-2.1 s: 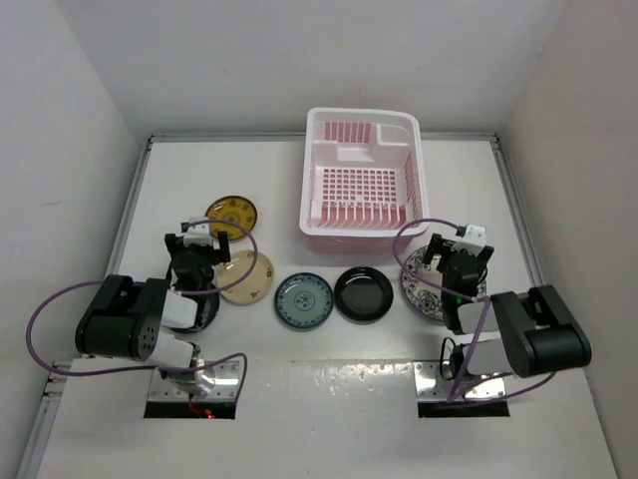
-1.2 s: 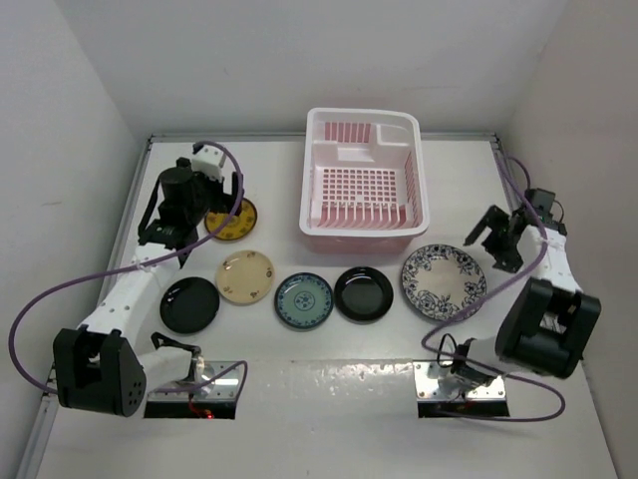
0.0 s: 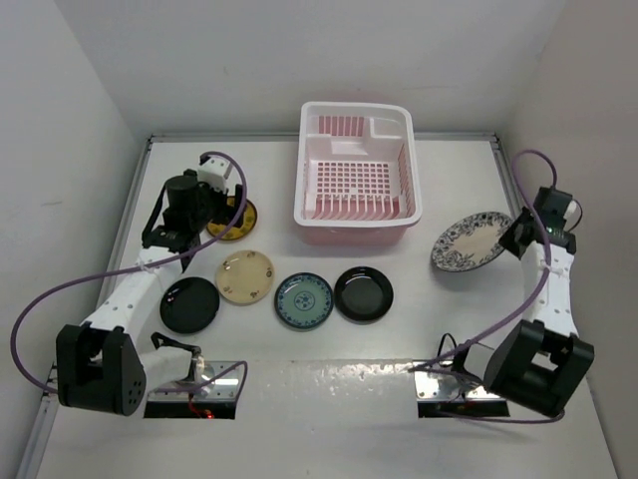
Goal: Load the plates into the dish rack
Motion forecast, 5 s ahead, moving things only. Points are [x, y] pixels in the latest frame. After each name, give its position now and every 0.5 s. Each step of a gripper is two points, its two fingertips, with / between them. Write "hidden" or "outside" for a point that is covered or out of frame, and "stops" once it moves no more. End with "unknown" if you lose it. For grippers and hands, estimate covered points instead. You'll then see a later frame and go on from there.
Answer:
large floral plate: [473, 242] [478, 210] [436, 164] [394, 162] [390, 179] [390, 183] stops
yellow patterned plate: [230, 218] [230, 218] [230, 218] [230, 218] [230, 218] [230, 218] [230, 215] [228, 208] hidden [293, 118] [304, 133]
robot's left gripper: [214, 193]/[246, 204] [226, 188]/[244, 194] [236, 161]/[241, 163] [229, 163]/[234, 165] [220, 163]/[238, 169] [235, 196]/[257, 212] [246, 214]/[260, 228] [247, 219]/[247, 219] [238, 125]/[238, 125] [294, 138]/[294, 138] [302, 155]/[302, 155]
robot's right gripper: [508, 245]/[509, 246] [513, 194]/[514, 194] [470, 96]/[471, 96] [414, 136]/[415, 136] [410, 154]/[410, 154] [394, 172]/[402, 171] [382, 177]/[412, 172] [376, 156]/[410, 152] [334, 109]/[365, 110] [310, 124]/[334, 130] [332, 120]/[356, 127]

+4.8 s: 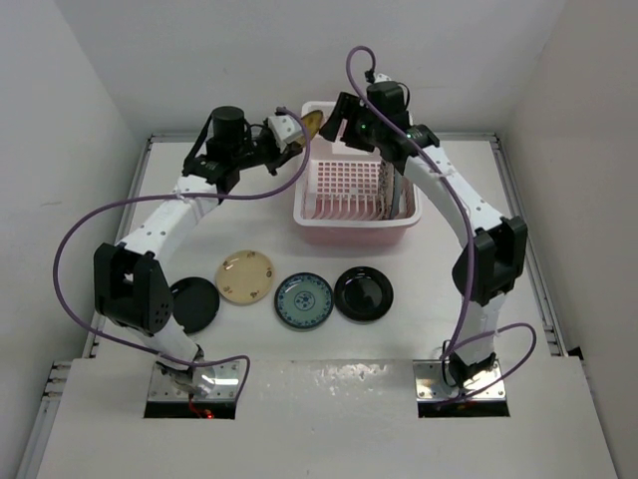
yellow patterned plate: [304, 131] [302, 137] [295, 142] [337, 148] hidden hidden [375, 181] [375, 183] [375, 185] [374, 189] [373, 194]
robot's left gripper: [303, 149]/[303, 149] [304, 155]/[304, 155] [308, 161]/[308, 161] [243, 128]/[267, 143] [213, 154]/[240, 159] [213, 157]/[240, 163] [215, 157]/[241, 163] [217, 156]/[243, 163] stops
robot's right gripper: [323, 130]/[346, 136] [319, 118]/[342, 126] [320, 137]/[321, 137] [357, 126]/[358, 126] [379, 153]/[380, 153] [374, 171]/[375, 171] [378, 154]/[378, 154] [380, 164]/[380, 164] [380, 162]/[380, 162] [379, 168]/[380, 168] [371, 183]/[383, 176]

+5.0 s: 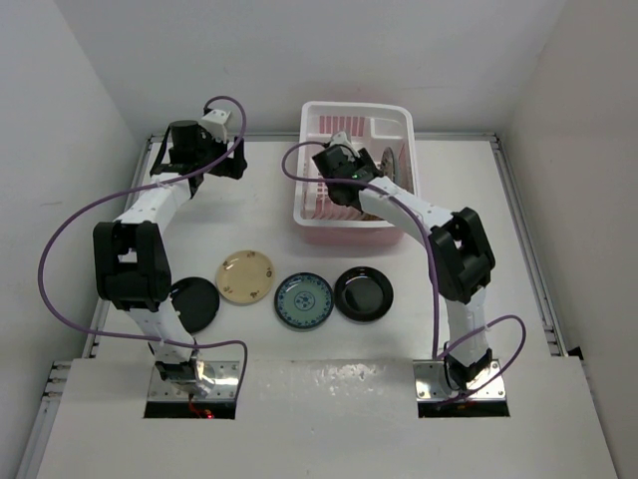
glossy black plate: [363, 293] [363, 293] [363, 293] [359, 292] [340, 253] [342, 179] hidden hidden [362, 193] stops
robot's left gripper: [221, 156]/[247, 164] [226, 158]/[252, 167] [237, 184]/[263, 194] [232, 186]/[259, 196] [232, 185]/[260, 197] [219, 182]/[247, 190] [197, 169]/[225, 173] [199, 169]/[227, 174] [201, 170]/[229, 175] [209, 165]/[236, 172] [210, 191]/[238, 197]
robot's right gripper: [371, 183]/[383, 176] [343, 174]/[374, 160] [382, 301]/[406, 301] [382, 288]/[386, 289] [377, 266]/[378, 266] [372, 149]/[373, 149] [375, 156]/[376, 156] [374, 179]/[375, 179] [367, 194]/[376, 191] [336, 179]/[372, 167] [328, 269]/[346, 261]

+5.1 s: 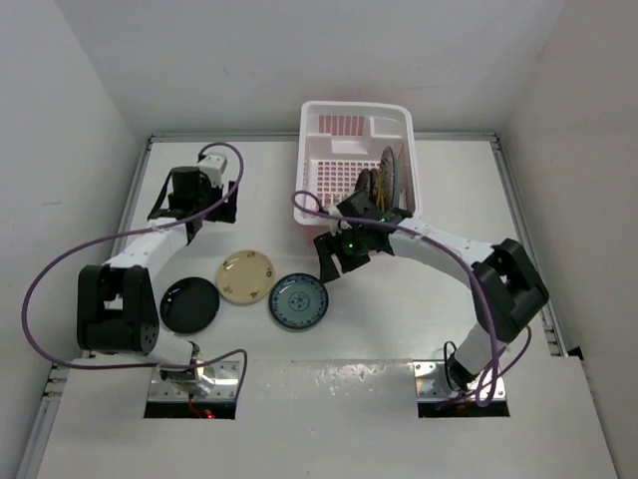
blue patterned plate: [298, 301] [298, 301] [297, 302] [296, 304] [307, 284] [325, 171] hidden [355, 180] [354, 187] [354, 192] [354, 192]
robot's left gripper: [207, 202]/[236, 208] [178, 237]/[207, 245] [179, 239]/[208, 248] [183, 241]/[211, 251] [193, 235]/[220, 245] [202, 206]/[228, 216] [201, 180]/[227, 189] [189, 186]/[215, 193] [191, 190]/[217, 197] [218, 197]/[237, 216] [249, 237]/[249, 266]
robot's right gripper: [322, 280]/[340, 271] [305, 284]/[319, 275] [326, 304]/[341, 294] [317, 295]/[318, 295] [313, 264]/[314, 263] [351, 157]/[352, 157] [369, 169]/[370, 169] [363, 174]/[364, 174] [361, 182]/[361, 181] [346, 202]/[367, 192] [341, 198]/[376, 188]

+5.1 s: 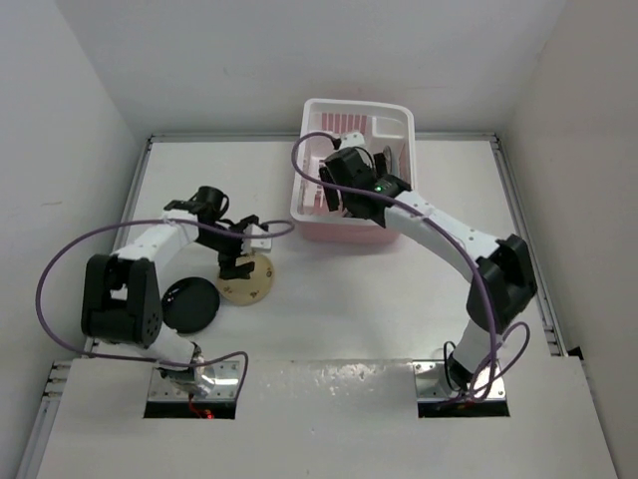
cream plate: [244, 278] [248, 272] [253, 264] [255, 260] hidden [275, 133] [335, 158] [334, 187] [334, 179] [337, 183] [343, 176]
robot's left gripper: [253, 247]/[250, 277] [253, 288]/[249, 315] [257, 286]/[257, 294] [255, 262]/[255, 262] [232, 198]/[232, 198] [292, 110]/[292, 110] [337, 146]/[337, 146] [339, 172]/[339, 172] [337, 162]/[337, 162] [343, 157]/[343, 157] [346, 161]/[346, 161]
robot's right gripper: [340, 195]/[376, 186] [362, 212]/[400, 205] [359, 234]/[398, 225] [365, 226]/[404, 217] [384, 196]/[422, 198] [408, 181]/[444, 188] [423, 195]/[458, 204] [427, 214]/[462, 222] [431, 215]/[467, 223] stops

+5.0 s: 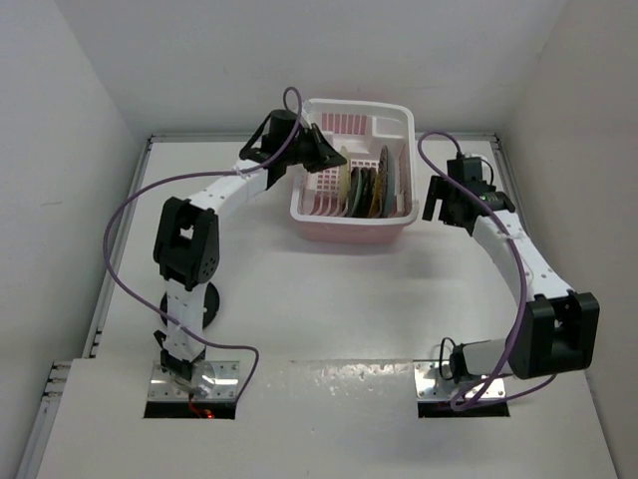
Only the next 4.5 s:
cream plate: [343, 176] [342, 184] [342, 189] stops
matte black plate: [189, 304] [189, 304] [189, 304] [189, 304] [189, 304] [188, 300] [194, 271] [239, 166] [298, 128] [327, 156]
robot's left gripper: [346, 161]/[346, 161] [344, 171]/[344, 171] [339, 181]/[351, 176] [298, 151]/[317, 167] [216, 274]/[228, 304] [203, 301]/[213, 330] [208, 303]/[208, 303] [239, 161]/[239, 161] [313, 136]/[313, 136] [331, 158]/[331, 158]
robot's right gripper: [433, 214]/[470, 220] [437, 217]/[474, 223] [438, 218]/[475, 222] [431, 210]/[468, 212] [413, 209]/[451, 206] [409, 210]/[446, 206] [410, 210]/[447, 204] [423, 204]/[460, 205] [425, 205]/[461, 210] [428, 211]/[464, 216]

